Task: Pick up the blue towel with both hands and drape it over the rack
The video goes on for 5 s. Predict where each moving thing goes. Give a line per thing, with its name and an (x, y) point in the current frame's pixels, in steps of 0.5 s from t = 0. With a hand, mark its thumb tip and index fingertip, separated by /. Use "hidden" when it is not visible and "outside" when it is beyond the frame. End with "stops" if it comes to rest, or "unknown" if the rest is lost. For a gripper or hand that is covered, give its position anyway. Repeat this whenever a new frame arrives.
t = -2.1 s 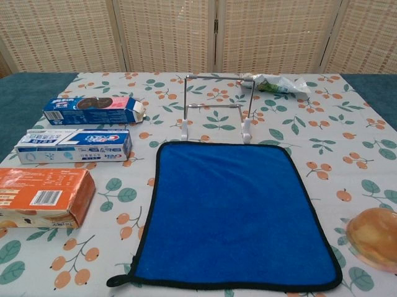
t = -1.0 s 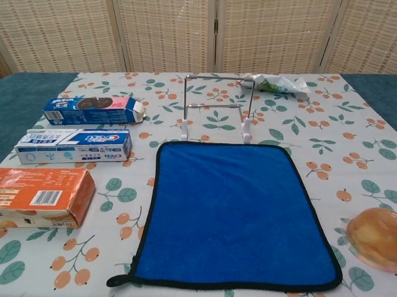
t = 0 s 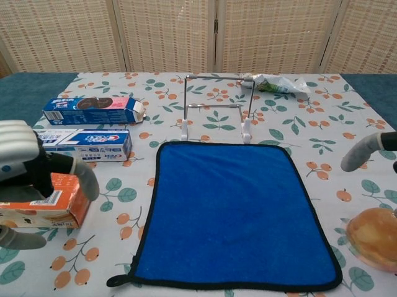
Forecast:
left robot hand: (44, 242)/(93, 198) (92, 267)/(139, 230) (106, 276)/(151, 243) (109, 274)/(151, 245) (125, 271)/(158, 248) (139, 264)/(155, 251) (143, 264)/(152, 255) (144, 266)/(153, 258) (142, 265)/(151, 258) (141, 264)/(150, 257) (140, 262)/(149, 256)
right robot hand: (395, 213)/(345, 168) (382, 226)/(333, 183) (381, 229)/(332, 186) (381, 231)/(333, 188) (383, 230)/(335, 186) (379, 229)/(333, 189) (362, 243)/(321, 207) (345, 274)/(307, 238) (343, 289)/(304, 252) (339, 286)/(299, 252) (316, 265)/(293, 249)

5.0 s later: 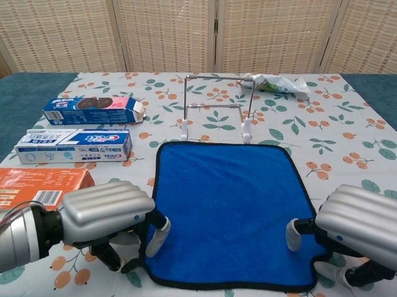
blue towel: (231, 215) (231, 215) (231, 213) (231, 196) (232, 158) (238, 114) (244, 92) (236, 85) (217, 75) (211, 80) (208, 84)
left robot hand: (140, 262)/(149, 256) (140, 262)/(149, 256) (139, 254)/(145, 250) (144, 206)/(150, 200) (160, 126)/(162, 117) (183, 57)/(182, 46) (195, 25)/(194, 10) (173, 14)/(172, 1) (154, 7)/(154, 1) (151, 15)/(146, 3) (150, 19)/(145, 6)
right robot hand: (316, 265)/(293, 249) (322, 267)/(306, 259) (322, 264)/(315, 260) (318, 216)/(313, 211) (323, 134)/(320, 128) (336, 61)/(335, 55) (335, 22)/(335, 14) (316, 16)/(318, 8) (296, 13)/(297, 6) (281, 10)/(282, 4) (275, 24)/(274, 18)

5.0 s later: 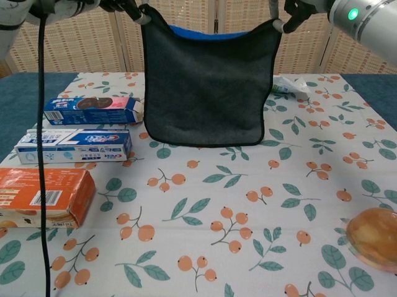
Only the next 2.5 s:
blue towel: (208, 84) (207, 88) (216, 111) stops
left robot hand: (150, 19)/(145, 6) (145, 30)/(141, 15) (146, 60)/(149, 22) (127, 62)/(129, 19) (69, 67)/(78, 17) outside
right robot hand: (275, 24)/(274, 18) (267, 35)/(265, 26) (276, 59)/(257, 6) (303, 39)/(292, 12) (373, 52)/(357, 22) outside

